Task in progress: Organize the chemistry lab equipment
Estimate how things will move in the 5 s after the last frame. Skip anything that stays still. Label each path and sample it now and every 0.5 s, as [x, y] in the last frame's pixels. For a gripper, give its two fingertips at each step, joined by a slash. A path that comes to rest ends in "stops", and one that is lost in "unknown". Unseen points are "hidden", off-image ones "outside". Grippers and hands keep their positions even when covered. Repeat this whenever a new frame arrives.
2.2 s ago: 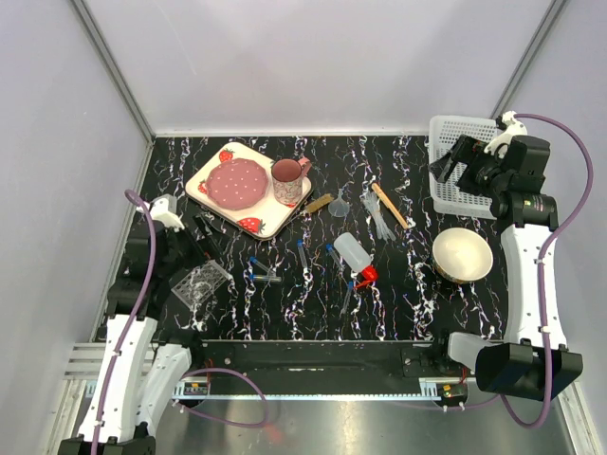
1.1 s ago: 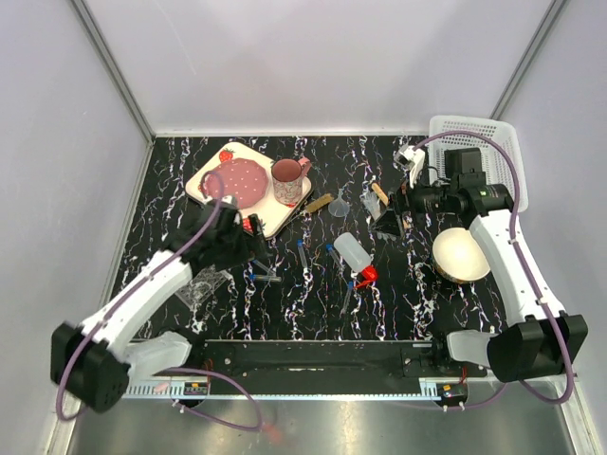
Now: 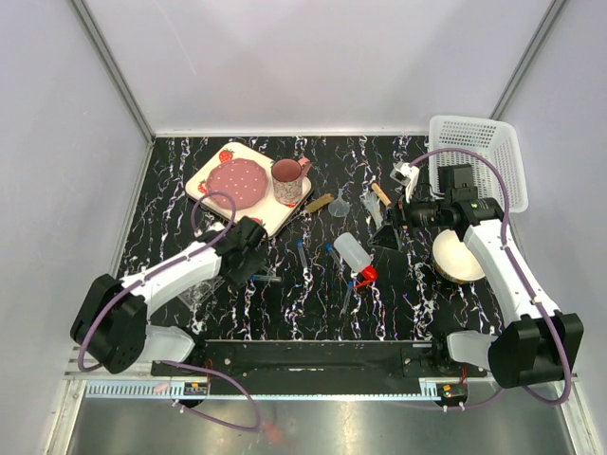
blue-capped test tube: [266, 278] [266, 278] [265, 280] [265, 286] [283, 270] [321, 234] [330, 232] [327, 242] [332, 256] [335, 257] hidden
robot's left gripper: [244, 281]/[258, 268] [247, 282]/[257, 271] [255, 279]/[261, 273] [257, 282]/[258, 281] [278, 264]/[279, 263] [324, 217]/[325, 216] [325, 219]/[329, 216] [296, 228]/[314, 221] [317, 255]/[328, 253] [323, 261]/[328, 261] [322, 262]/[327, 261]
robot's right gripper: [369, 241]/[381, 224] [369, 241]/[381, 223] [369, 242]/[381, 224] [369, 242]/[381, 224] [362, 251]/[369, 234] [331, 255]/[336, 249] [325, 244]/[326, 244] [326, 262]/[326, 261] [327, 277]/[326, 275] [327, 280]/[327, 279] [327, 282]/[326, 280]

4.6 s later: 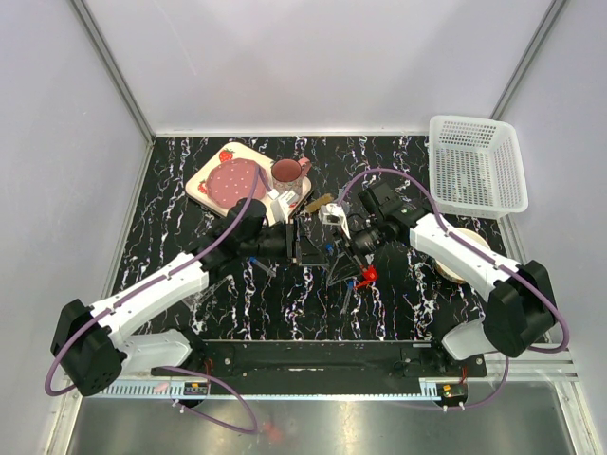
blue-capped test tube: [335, 257] hidden hidden hidden hidden hidden hidden hidden hidden hidden [207, 263]
robot's left gripper: [322, 262]/[328, 261] [323, 261]/[326, 261] [306, 265]/[308, 264] [203, 251]/[205, 250] [192, 248]/[194, 247] [197, 248]/[199, 247] [196, 255]/[198, 254] [198, 252]/[200, 251] [200, 256]/[202, 255] [202, 256]/[205, 254] [188, 259]/[213, 246]
robot's right gripper: [327, 281]/[326, 279] [326, 283]/[326, 281] [330, 291]/[327, 271] [346, 277]/[347, 252] stops

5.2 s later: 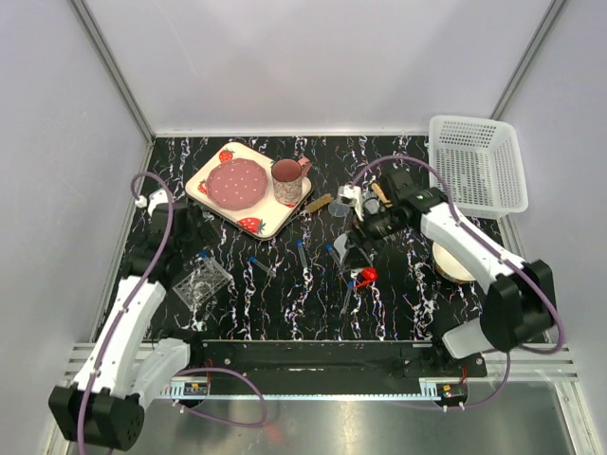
blue-capped test tube: [302, 253] [302, 253] [302, 253] [305, 254] [306, 261] [302, 259] [303, 268] [303, 269] hidden hidden hidden
robot's left gripper: [183, 248]/[212, 231] [188, 247]/[215, 231] [189, 256]/[215, 240] [194, 257]/[219, 240] [222, 255]/[239, 238] [264, 256]/[274, 242] [291, 262]/[299, 253] [295, 263]/[299, 259] [294, 265]/[295, 264] [232, 267]/[234, 265] [196, 258]/[198, 257]
robot's right gripper: [340, 268]/[345, 248] [304, 257]/[316, 246] [301, 259]/[313, 252] [303, 257]/[309, 253] [310, 262]/[312, 261] [305, 262]/[305, 260] [304, 270]/[304, 269] [305, 271]/[305, 270] [305, 278]/[306, 267] [323, 263]/[327, 240] [338, 275]/[342, 252]

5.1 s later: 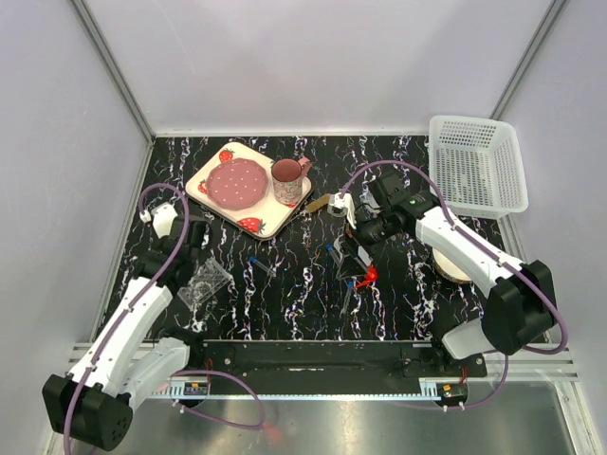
robot's left gripper: [190, 256]/[192, 255] [189, 253]/[192, 252] [193, 255]/[195, 254] [195, 259]/[197, 258] [192, 262]/[201, 257] [180, 261]/[201, 248] [194, 254]/[219, 245] [200, 255]/[218, 252] [199, 256]/[211, 255] [198, 256]/[208, 255] [196, 256]/[214, 253]

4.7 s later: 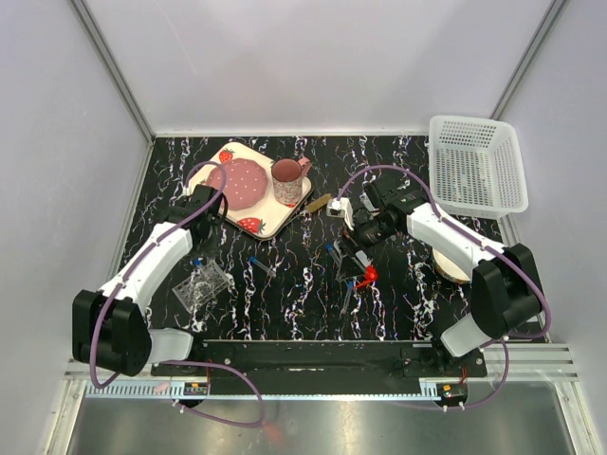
blue-capped test tube: [335, 257] [335, 257] [335, 257] [335, 257] [335, 257] [335, 257] [334, 258] [333, 259] hidden [322, 267] [319, 273]
robot's left gripper: [197, 257]/[207, 256] [199, 253]/[217, 250] [200, 253]/[212, 251] [199, 255]/[208, 254] [197, 256]/[205, 255] [188, 253]/[209, 248] [181, 250]/[212, 238] [199, 257]/[227, 246] [219, 255]/[242, 246] [258, 264]/[273, 252] [297, 272]/[312, 261]
robot's right gripper: [338, 277]/[342, 257] [338, 278]/[342, 257] [338, 278]/[342, 257] [338, 278]/[342, 257] [338, 278]/[342, 257] [337, 278]/[343, 258] [331, 275]/[342, 258] [333, 268]/[343, 258] [339, 261]/[340, 260] [326, 272]/[327, 270] [320, 277]/[321, 276]

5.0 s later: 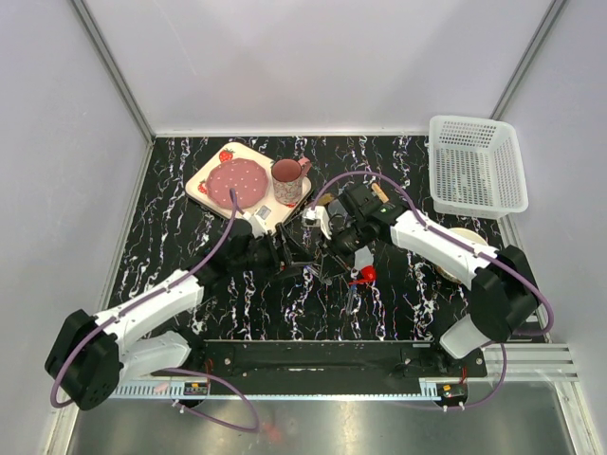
blue-capped test tube: [319, 274] [319, 275] [311, 278] hidden hidden hidden hidden hidden hidden hidden [193, 278]
robot's left gripper: [301, 270]/[315, 259] [313, 269]/[317, 266] [304, 268]/[305, 268] [220, 262]/[222, 261] [184, 263]/[186, 261] [178, 259]/[180, 257] [184, 262]/[186, 260] [183, 266]/[185, 265] [183, 267]/[185, 265] [186, 268]/[188, 267] [180, 269]/[192, 259]
robot's right gripper: [320, 278]/[321, 276] [322, 280]/[322, 278] [323, 285]/[324, 274] [344, 264]/[352, 241] [347, 267]/[356, 246] stops

